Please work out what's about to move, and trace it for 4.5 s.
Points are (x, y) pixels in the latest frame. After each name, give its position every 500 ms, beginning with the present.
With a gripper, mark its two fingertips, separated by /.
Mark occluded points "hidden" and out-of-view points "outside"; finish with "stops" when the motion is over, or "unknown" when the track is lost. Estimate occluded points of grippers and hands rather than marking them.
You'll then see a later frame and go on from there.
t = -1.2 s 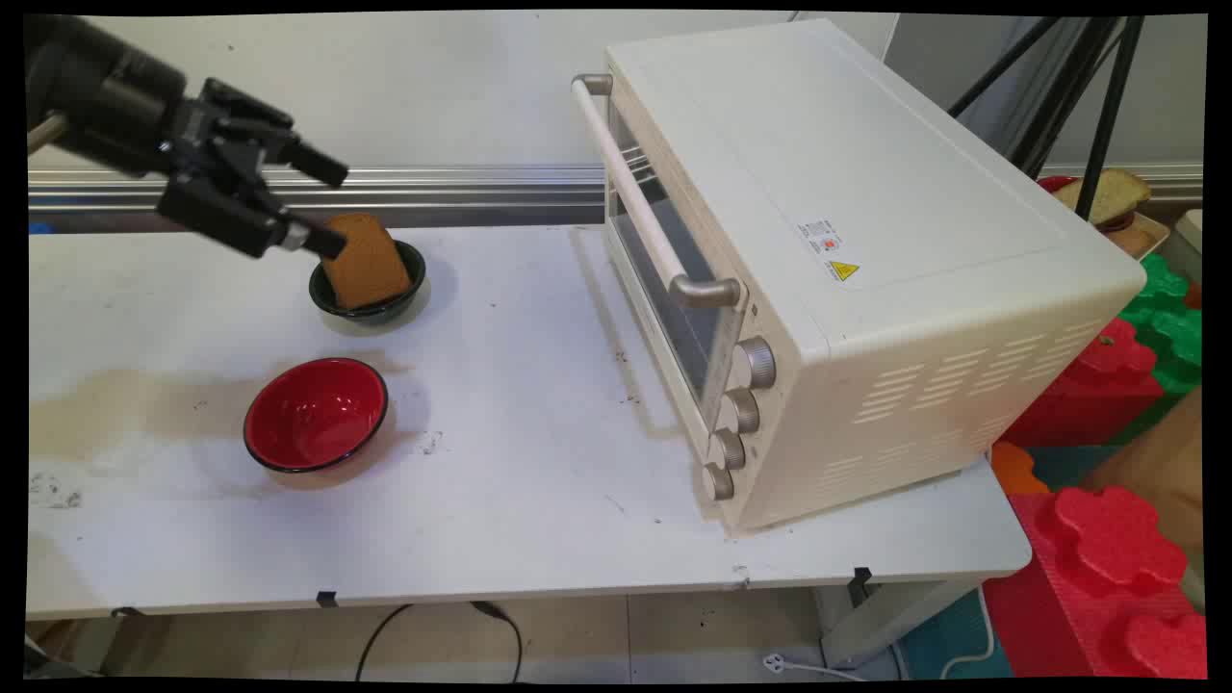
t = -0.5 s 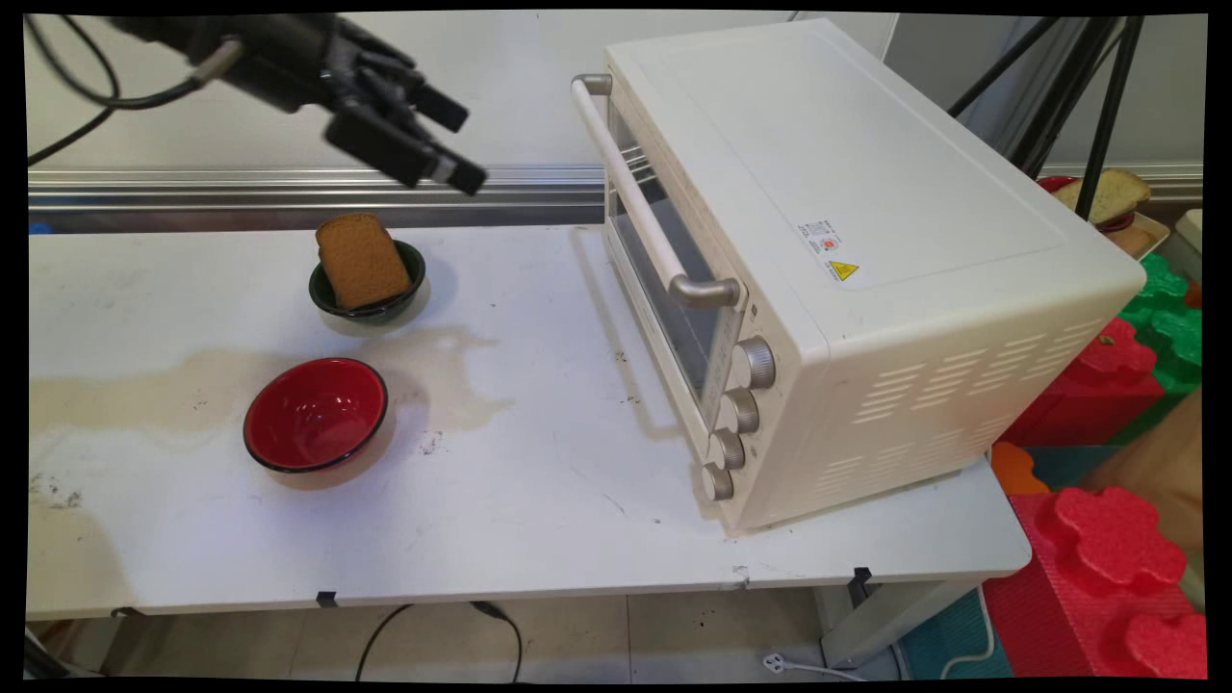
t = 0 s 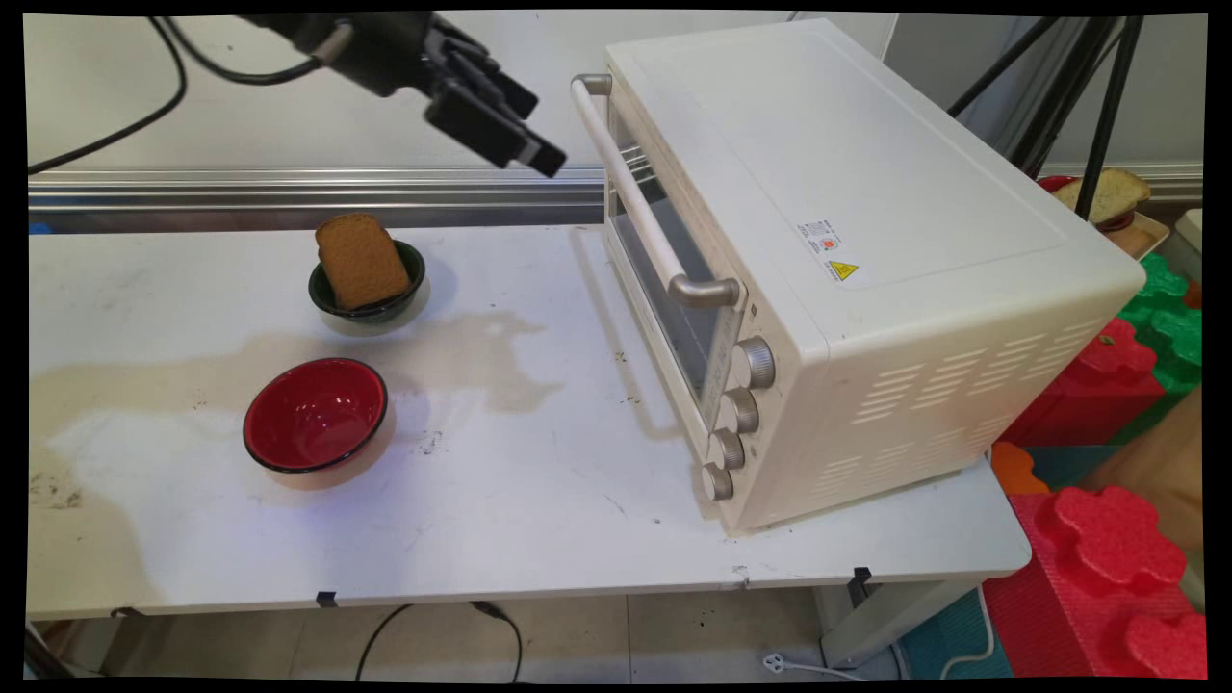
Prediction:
oven door with handle: (660, 244) (660, 244) (660, 244) (660, 245) (657, 247) (649, 251) (622, 265) (595, 278) (572, 297) (558, 316)
black robot gripper: (558, 164)/(533, 106) (621, 162)/(589, 106) (648, 167)/(624, 129) (654, 161)/(637, 142) (653, 184)/(637, 165) (645, 208)/(630, 189) (600, 236)/(585, 218) (550, 264)/(536, 247) (508, 301)/(497, 284) (481, 335)/(472, 318)

